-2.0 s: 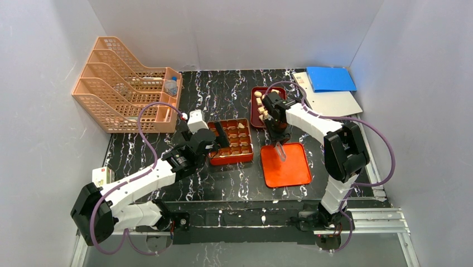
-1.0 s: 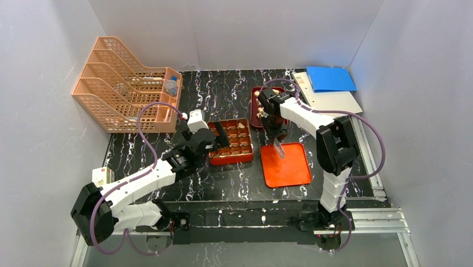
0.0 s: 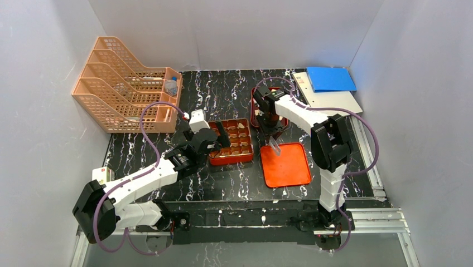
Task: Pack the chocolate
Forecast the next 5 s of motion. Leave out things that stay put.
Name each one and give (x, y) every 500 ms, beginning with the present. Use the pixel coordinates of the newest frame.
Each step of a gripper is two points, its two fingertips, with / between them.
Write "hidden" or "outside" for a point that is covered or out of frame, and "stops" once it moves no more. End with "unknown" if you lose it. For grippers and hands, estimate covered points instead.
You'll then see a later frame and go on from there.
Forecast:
metal tongs: (268, 135) (267, 132) (266, 130) (266, 128) (265, 126) (268, 126) (272, 126) stops
robot's right gripper: (267, 141)/(274, 139) (265, 138)/(272, 136) (265, 136)/(271, 135) (264, 135)/(270, 134) (264, 132)/(271, 130) (264, 126)/(271, 124) (271, 132)/(278, 131) (270, 134)/(277, 132) (270, 135)/(278, 133) (271, 131)/(279, 130) (270, 127)/(278, 126)

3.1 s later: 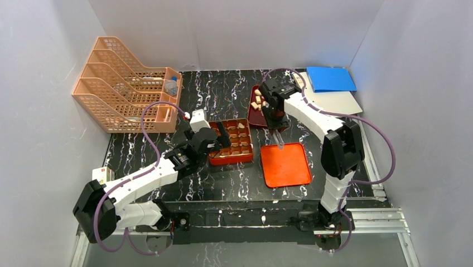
robot's right gripper: (272, 133)/(279, 131) (270, 134)/(277, 132) (270, 134)/(277, 133) (272, 131)/(279, 129) (270, 127)/(277, 125) stops

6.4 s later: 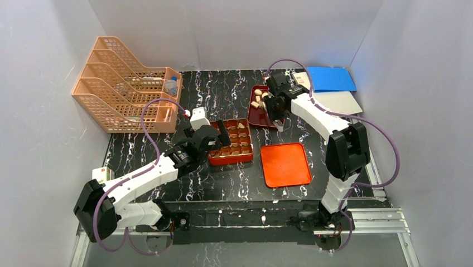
metal tongs: (271, 117) (270, 115) (258, 124) (246, 132) stops
small white chocolate piece: (261, 104) (258, 100) (245, 111) (234, 119) (233, 121) (233, 122) hidden hidden hidden hidden (234, 128)
robot's right gripper: (271, 120)/(278, 118) (270, 117)/(277, 116) (252, 130)/(259, 127) (246, 136)/(253, 132) (245, 137)/(252, 133) (246, 138)/(253, 134) (246, 138)/(252, 134) (246, 138)/(252, 135) (245, 139)/(253, 134) (244, 137)/(251, 133) (244, 135)/(251, 131)

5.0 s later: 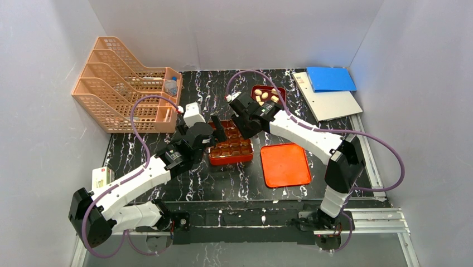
metal tongs: (244, 133) (245, 128) (262, 118) (280, 108) (283, 108) stops
robot's right gripper: (244, 135)/(251, 131) (244, 131)/(250, 127) (259, 117)/(266, 115) (278, 112)/(286, 111) (280, 114)/(287, 113) (280, 111)/(286, 110) (279, 112)/(287, 111) (279, 113)/(287, 112) (280, 113)/(288, 112) (279, 114)/(287, 113) (281, 108)/(288, 108)

